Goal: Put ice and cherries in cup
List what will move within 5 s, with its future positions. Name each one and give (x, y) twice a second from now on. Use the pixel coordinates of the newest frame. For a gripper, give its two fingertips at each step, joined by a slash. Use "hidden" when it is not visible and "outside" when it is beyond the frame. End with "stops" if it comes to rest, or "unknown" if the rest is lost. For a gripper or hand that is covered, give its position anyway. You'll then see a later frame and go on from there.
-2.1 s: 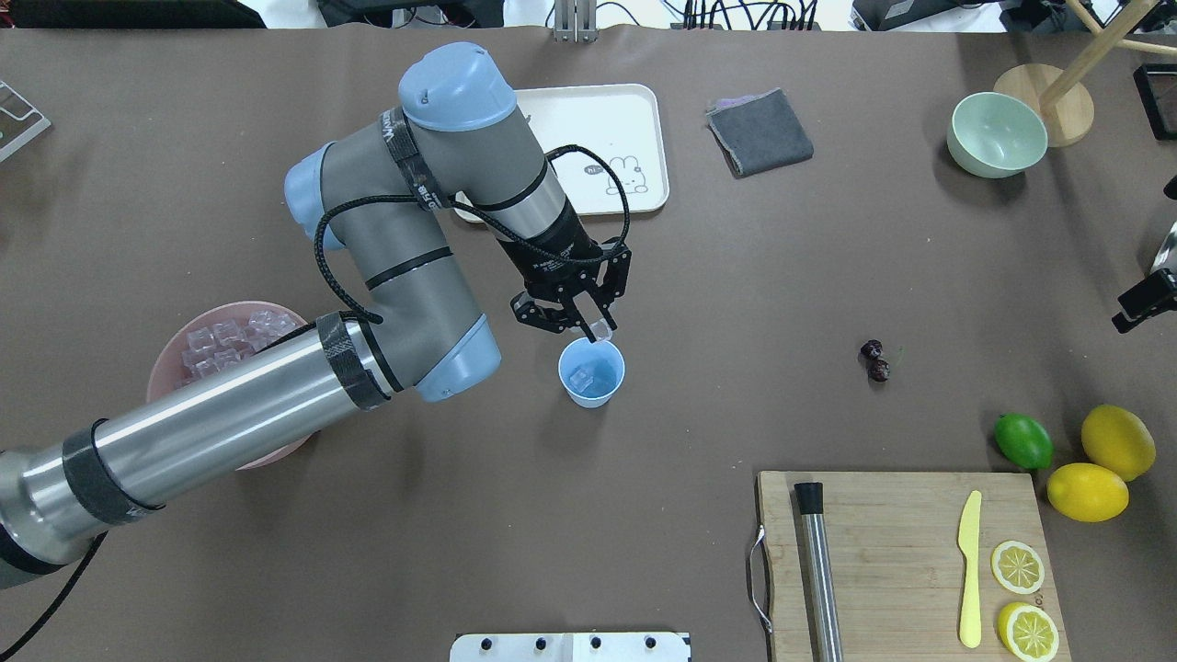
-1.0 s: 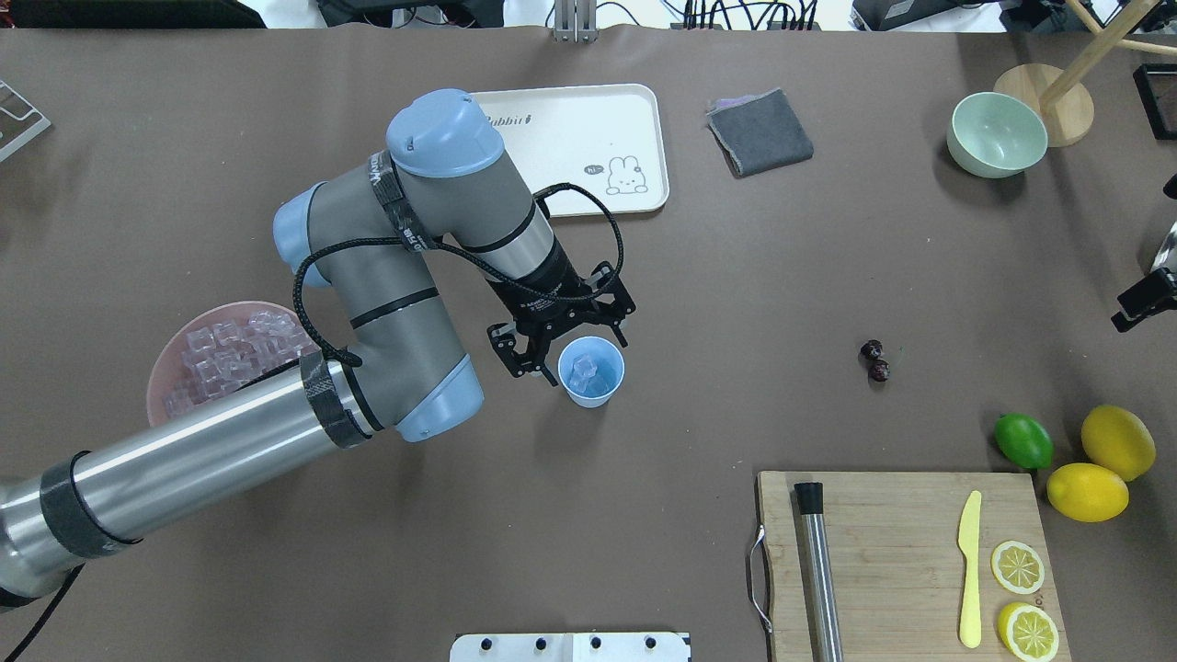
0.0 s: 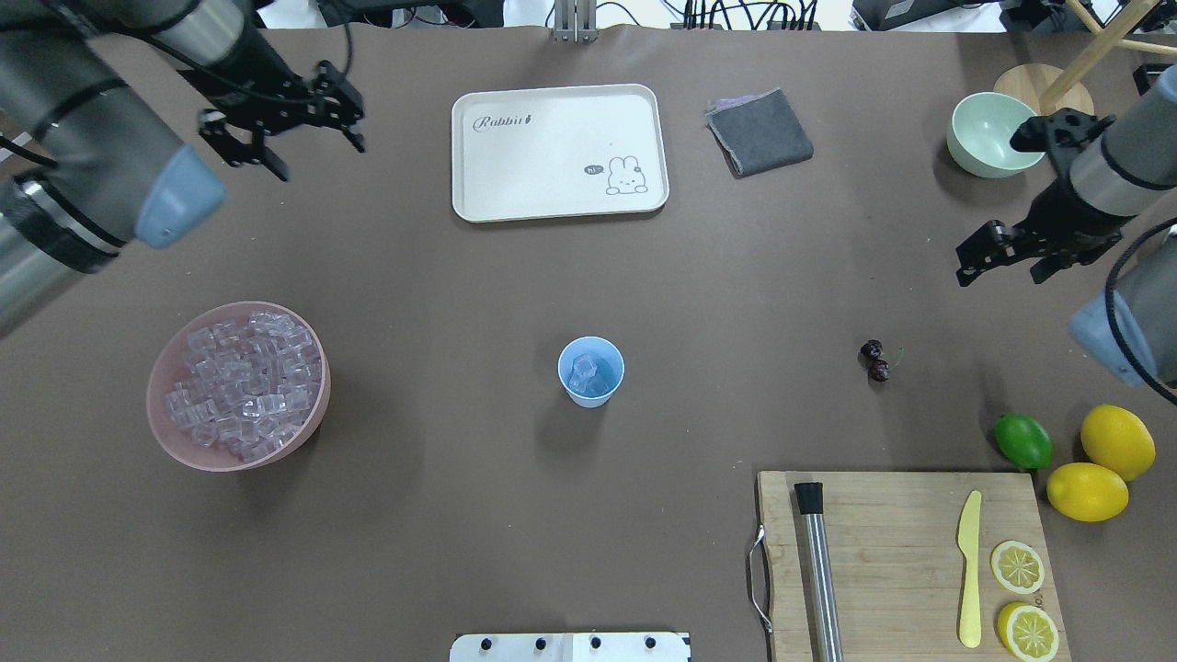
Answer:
pair of dark cherries: (875, 360) (875, 360) (875, 360) (875, 360) (875, 360) (875, 360) (873, 363) (864, 361) (809, 334) (701, 355) (613, 380)
robot's left gripper: (299, 178)/(368, 152) (16, 111)/(94, 125) outside outside stops
robot's right gripper: (967, 281)/(1035, 277) (893, 291)/(961, 287) (879, 314)/(947, 309) (852, 337)/(918, 333) (852, 350)/(918, 345) (853, 362)/(910, 360) (853, 370)/(897, 369) (856, 369)/(869, 369) (804, 340)/(817, 341) (689, 357)/(701, 360) (610, 386)/(622, 389)

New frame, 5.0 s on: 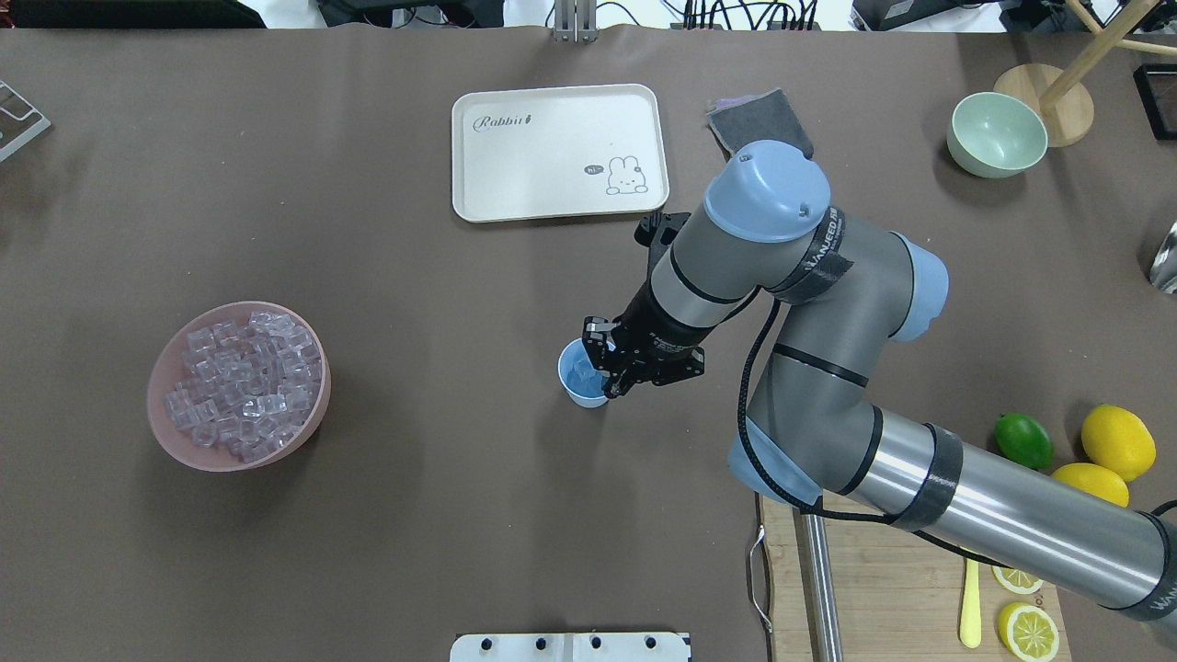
pair of dark cherries: (611, 381) (589, 383) (581, 384) stops
robot's right gripper: (609, 386)/(621, 389) (580, 390)/(592, 394) (564, 386)/(610, 398) (586, 355)/(655, 373) (746, 258)/(811, 271) (959, 183)/(1024, 185) (1147, 168)/outside outside outside outside outside

